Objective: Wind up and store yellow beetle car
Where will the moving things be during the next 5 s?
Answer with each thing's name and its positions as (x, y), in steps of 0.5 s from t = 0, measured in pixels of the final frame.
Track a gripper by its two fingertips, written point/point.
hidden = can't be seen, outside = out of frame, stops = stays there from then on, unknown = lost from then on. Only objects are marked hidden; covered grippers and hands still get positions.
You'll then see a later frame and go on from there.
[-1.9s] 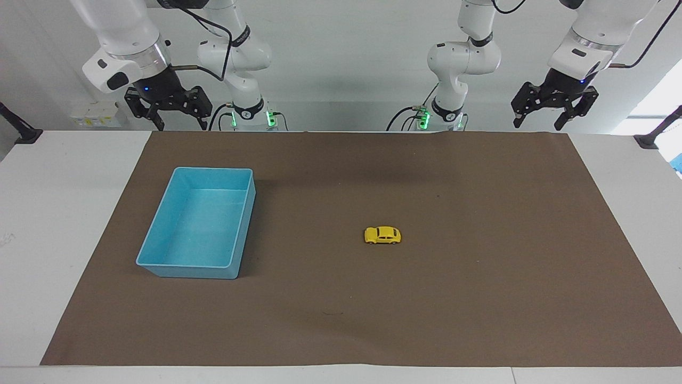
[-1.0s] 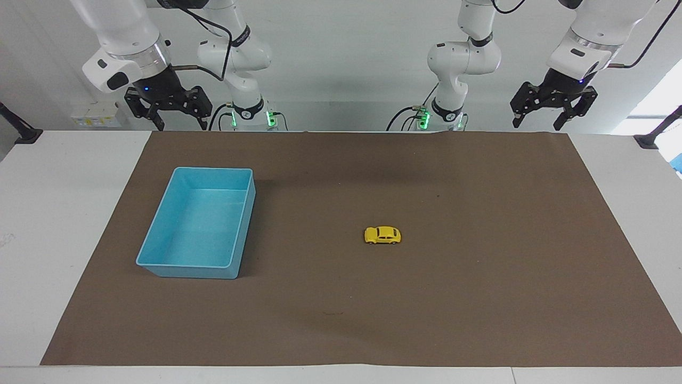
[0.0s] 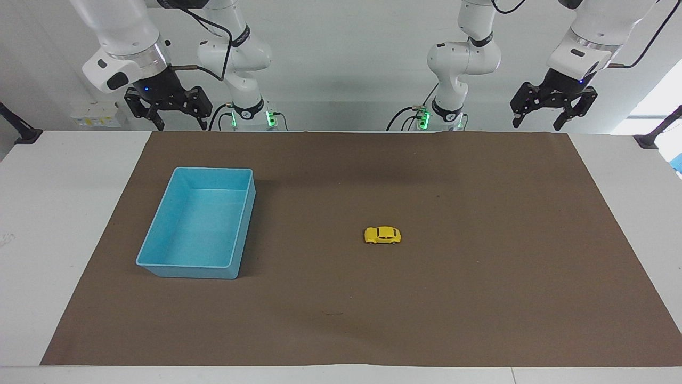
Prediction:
robot's left gripper: (518, 125)/(557, 127) (518, 125)/(557, 127) (518, 125)/(557, 127) (518, 125)/(557, 127) (518, 125)/(557, 127) (518, 125)/(556, 127) (518, 126)/(556, 127) (517, 128)/(554, 128) (516, 131)/(551, 129) (513, 149)/(539, 137) (500, 173)/(509, 151)

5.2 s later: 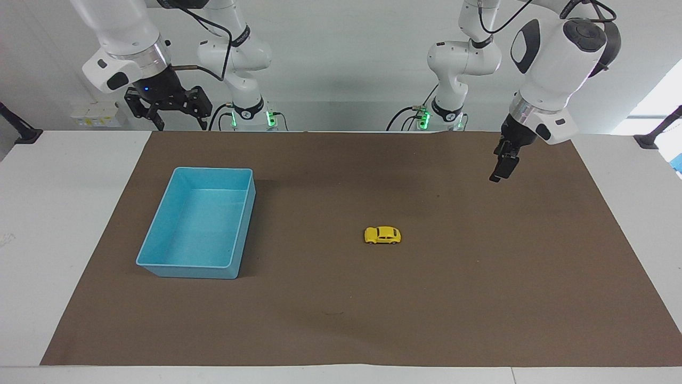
yellow toy beetle car: (383, 235) (383, 235) (383, 235) (383, 235) (383, 235) (383, 235) (383, 235) (383, 235) (392, 235) (414, 237) (432, 238)
robot's left gripper: (496, 180)/(499, 155) (466, 197)/(460, 171) (432, 213)/(423, 187) (402, 227)/(396, 202) (396, 234)/(390, 210) (389, 243)/(383, 219) (385, 241)/(381, 225) (385, 239)/(382, 229) (392, 240)/(389, 229) (421, 243)/(418, 231) (445, 245)/(441, 233)

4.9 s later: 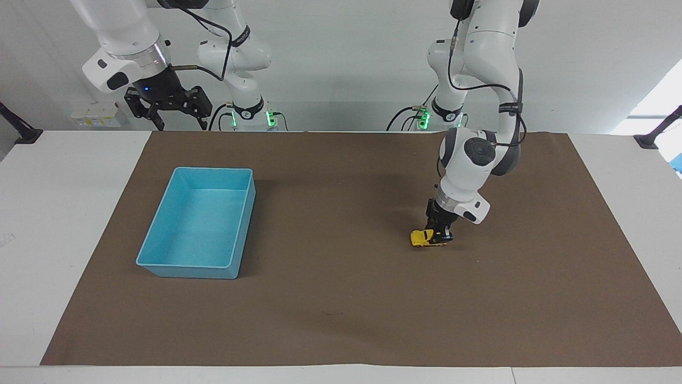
yellow toy beetle car: (429, 238) (441, 239) (398, 239) (289, 241) (266, 244) stops
robot's left gripper: (443, 244)/(439, 233) (446, 245)/(442, 233) (459, 250)/(449, 224) (460, 249)/(450, 222) (461, 249)/(451, 223) (461, 249)/(451, 223) (466, 252)/(456, 225) (474, 255)/(467, 227) (480, 247)/(484, 222) (496, 230)/(511, 212) (499, 210)/(529, 202)
robot's right gripper: (163, 127)/(203, 127) (163, 127)/(203, 127) (163, 127)/(203, 127) (163, 127)/(203, 127) (163, 127)/(203, 127) (163, 127)/(203, 127) (163, 127)/(203, 127) (162, 127)/(202, 126) (162, 126)/(200, 131) (174, 121)/(206, 134) (190, 123)/(215, 141)

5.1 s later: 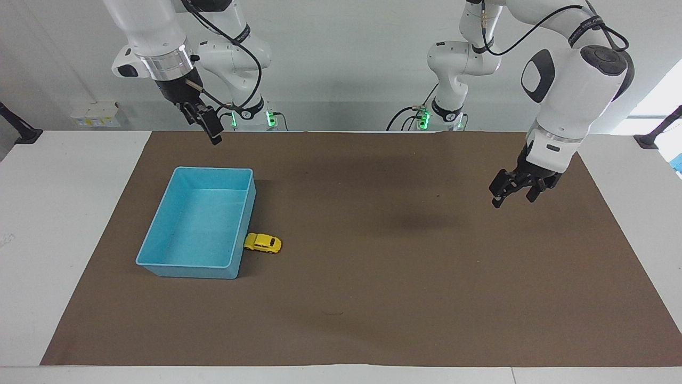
robot's left gripper: (499, 205)/(531, 199) (499, 180)/(534, 177) (503, 147)/(540, 147) (503, 145)/(540, 145) (503, 130)/(540, 130) (516, 131)/(552, 130) (514, 131)/(550, 130) (514, 131)/(551, 130) (522, 131)/(558, 129) stops
robot's right gripper: (194, 122)/(216, 141) (212, 121)/(222, 145) (231, 126)/(233, 153) (247, 142)/(246, 170) (258, 162)/(257, 190) (259, 180)/(257, 207) (258, 197)/(254, 224) (261, 214)/(256, 241) (265, 226)/(261, 251) (265, 227)/(261, 252) (265, 237)/(263, 249)

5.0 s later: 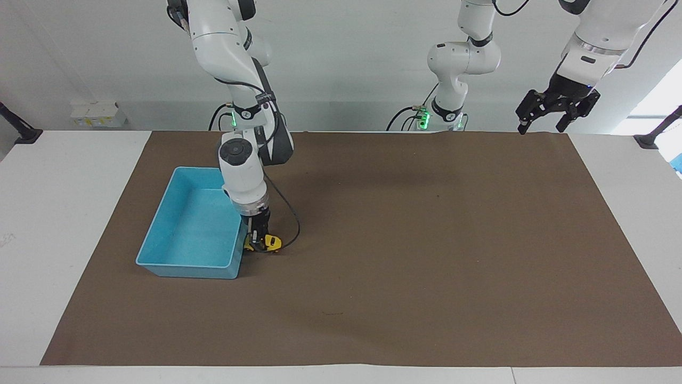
yellow toy beetle car: (262, 243) (266, 239) (269, 228) (268, 214) (261, 197) (239, 190) (210, 187) (194, 188) (194, 206) (200, 217) (208, 226)
robot's right gripper: (265, 237)/(263, 249) (267, 235)/(265, 248) (272, 221)/(271, 233) (268, 207)/(271, 219) (259, 188)/(268, 198) (238, 179)/(252, 185) (205, 177)/(221, 179) (189, 178)/(205, 180) (189, 198)/(204, 198) (194, 209)/(209, 210) (202, 219)/(217, 219)

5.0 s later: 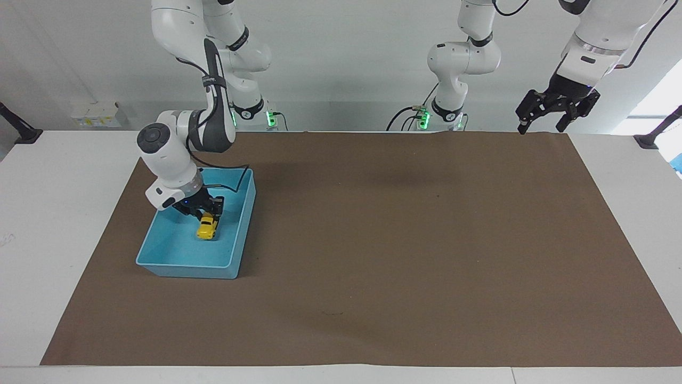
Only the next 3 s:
robot's right gripper: (202, 219)/(216, 219) (203, 220)/(220, 220) (192, 221)/(222, 220) (180, 212)/(213, 211) (186, 197)/(220, 196) (167, 159)/(205, 159) (161, 140)/(199, 141)

